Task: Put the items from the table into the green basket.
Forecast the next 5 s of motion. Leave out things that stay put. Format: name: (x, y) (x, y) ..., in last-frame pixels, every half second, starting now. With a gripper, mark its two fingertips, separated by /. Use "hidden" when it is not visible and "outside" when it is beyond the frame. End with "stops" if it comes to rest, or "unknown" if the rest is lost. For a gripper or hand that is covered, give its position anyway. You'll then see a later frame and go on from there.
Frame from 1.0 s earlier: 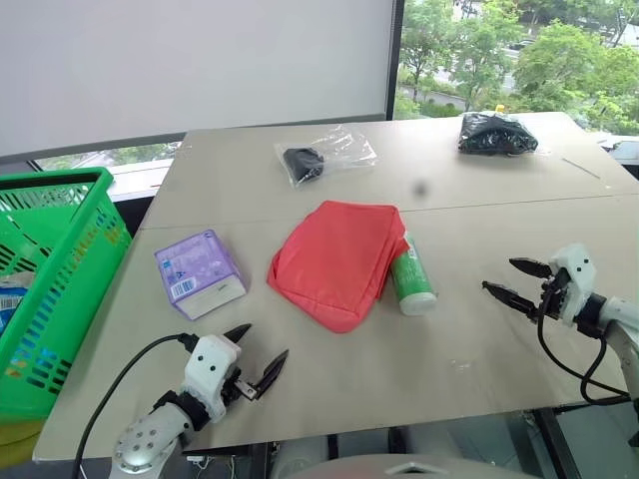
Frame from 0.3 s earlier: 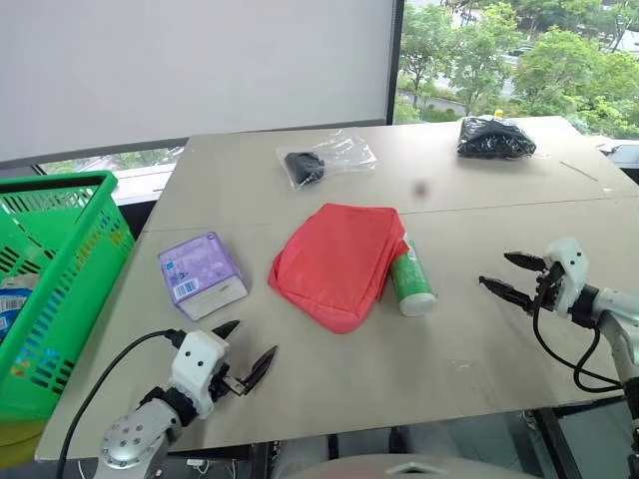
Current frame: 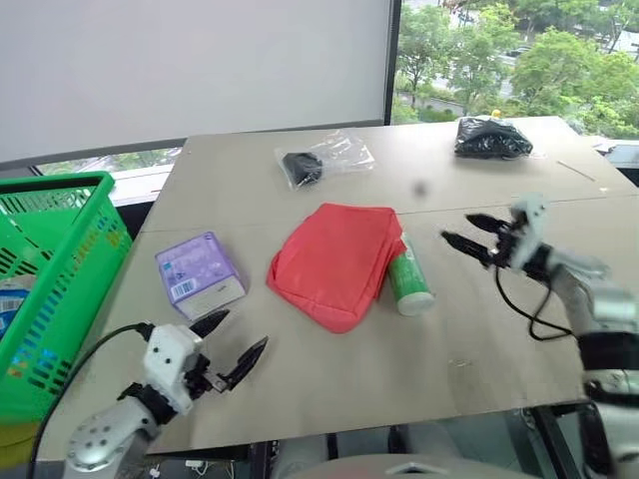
red fabric pouch: (337, 264) (345, 265) (344, 237) (502, 143) (473, 184) (460, 213) (455, 214) (453, 214) (458, 215) (468, 220) (448, 213)
purple and white packet: (202, 274) (214, 267) (214, 267) (214, 267) (199, 279) (215, 268) (212, 273) (169, 251) (8, 188) (7, 293) (5, 292)
left gripper: (230, 310)/(268, 336) (230, 290)/(269, 324) (230, 287)/(272, 320) (254, 219)/(298, 254) (205, 222)/(255, 241) (176, 268)/(219, 261) (190, 268)/(216, 273) (154, 245)/(174, 256) (0, 173)/(20, 184) (43, 221)/(57, 221) (222, 236)/(248, 271)
right gripper: (465, 217)/(440, 234) (381, 232)/(379, 236) (381, 204)/(379, 208) (536, 128)/(534, 133) (505, 164)/(474, 175) (440, 232)/(430, 269) (430, 235)/(422, 277) (413, 223)/(406, 269) (376, 182)/(369, 231) (381, 190)/(367, 233) (420, 256)/(391, 282)

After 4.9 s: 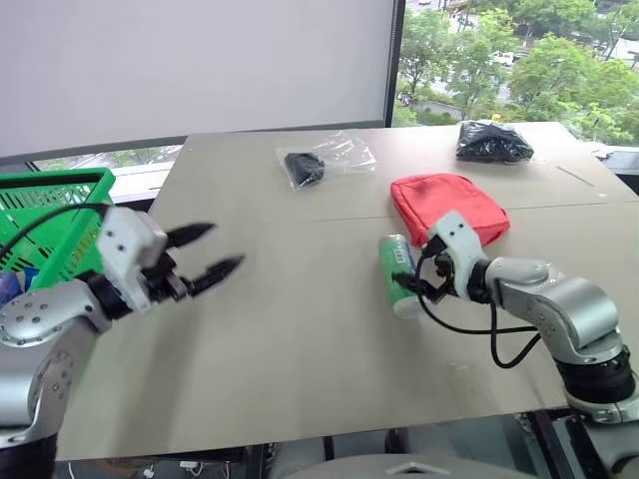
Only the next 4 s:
purple and white packet: (5, 291) (6, 295) (6, 295) (8, 295) (11, 293) hidden (12, 289) (5, 307) (9, 291)
green cylindrical container: (402, 275) (402, 273) (373, 230) (324, 213) (321, 211) (118, 128) hidden (14, 267) (46, 259)
left gripper: (216, 225)/(245, 256) (247, 284)/(263, 328) (268, 248)/(293, 277) (288, 213)/(316, 222) (305, 203)/(327, 209) (105, 124)/(138, 127) outside outside (242, 285)/(280, 301)
right gripper: (420, 250)/(391, 276) (419, 280)/(391, 305) (396, 252)/(367, 271) (362, 232)/(332, 266) (357, 226)/(329, 270) (364, 200)/(348, 244) (371, 173)/(360, 214) (372, 169)/(362, 211) (438, 262)/(419, 293)

